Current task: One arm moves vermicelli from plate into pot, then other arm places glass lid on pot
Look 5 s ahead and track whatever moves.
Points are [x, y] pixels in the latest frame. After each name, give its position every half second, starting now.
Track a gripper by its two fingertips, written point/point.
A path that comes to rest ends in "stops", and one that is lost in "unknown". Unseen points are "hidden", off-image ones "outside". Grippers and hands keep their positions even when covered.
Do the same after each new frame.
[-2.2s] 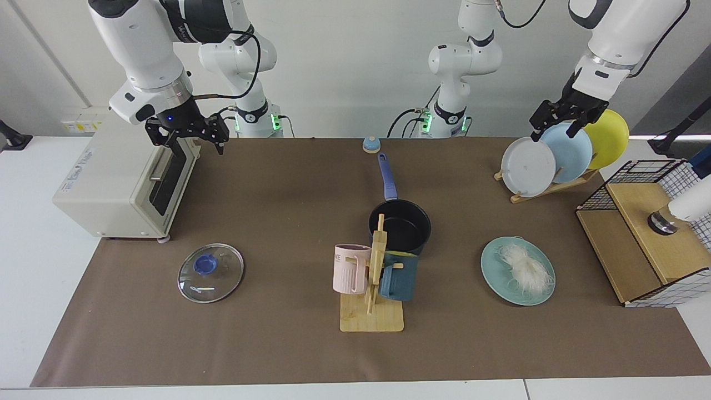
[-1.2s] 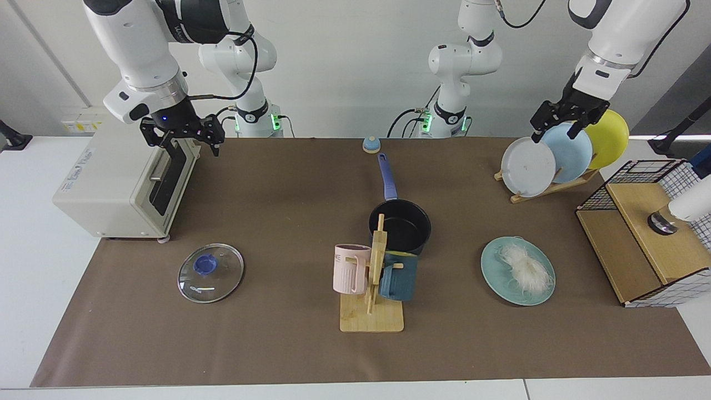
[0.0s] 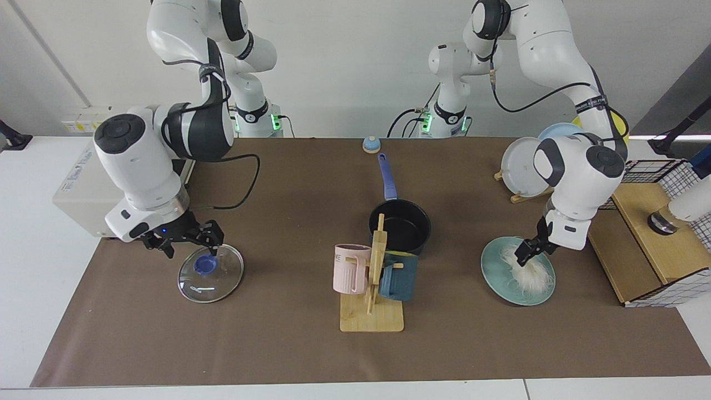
white vermicelli bundle: [527, 270] [527, 270] [528, 270] [526, 248] [490, 211] [434, 206] [410, 221] [403, 232] stops
glass lid with blue knob: [211, 272] [211, 272] [211, 272] [211, 272] [211, 273] [208, 271] [201, 250] [193, 214] [192, 181] [246, 175] [342, 173]
robot's left gripper: [521, 263]/[546, 253] [519, 279]/[544, 267] [513, 282]/[531, 273] [513, 260]/[526, 256] [484, 208]/[497, 203] [417, 211]/[431, 208] [394, 225]/[406, 222] [391, 237]/[402, 234] [388, 237]/[408, 233] [424, 208]/[454, 201] [501, 166]/[533, 159]
robot's right gripper: [175, 255]/[215, 253] [180, 268]/[214, 268] [190, 267]/[224, 266] [192, 266]/[225, 266] [197, 268]/[220, 268] [195, 268]/[219, 267] [186, 248]/[211, 247] [175, 204]/[202, 204] [175, 171]/[202, 171] [232, 165]/[258, 165] [327, 162]/[352, 164]

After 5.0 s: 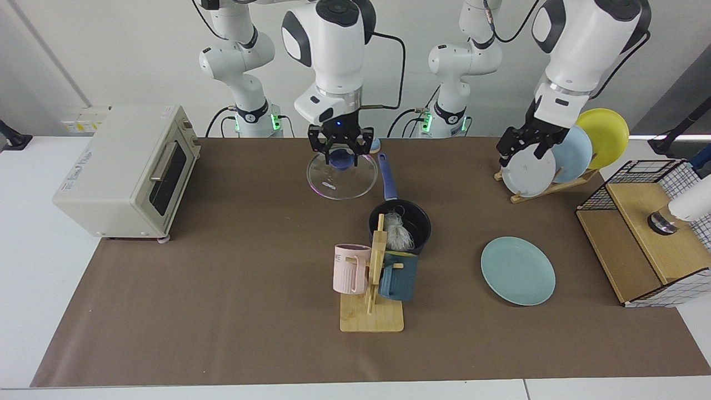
glass lid with blue knob: [342, 173] [397, 213] [403, 223] stops
robot's left gripper: [501, 166]/[533, 159] [535, 157]/[568, 152] stops
robot's right gripper: [327, 162]/[352, 164] [385, 204]/[408, 206] [393, 213]/[415, 214] [392, 213]/[415, 215] [391, 215]/[413, 216] [387, 217]/[409, 219] [389, 217]/[411, 219] [389, 217]/[412, 218] [390, 217]/[412, 218] [389, 216]/[413, 218] [385, 213]/[417, 215]

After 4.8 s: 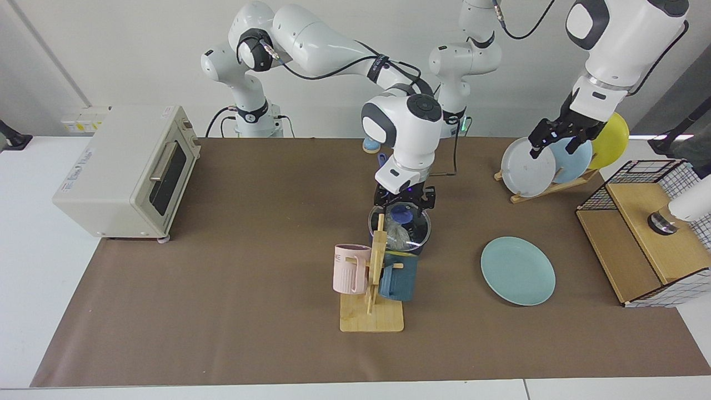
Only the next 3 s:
robot's right gripper: [386, 214]/[417, 216] [382, 201]/[415, 203] [310, 165]/[348, 171] [232, 162]/[269, 172] [184, 177]/[222, 184] [155, 180]/[194, 184] [136, 177]/[175, 181]

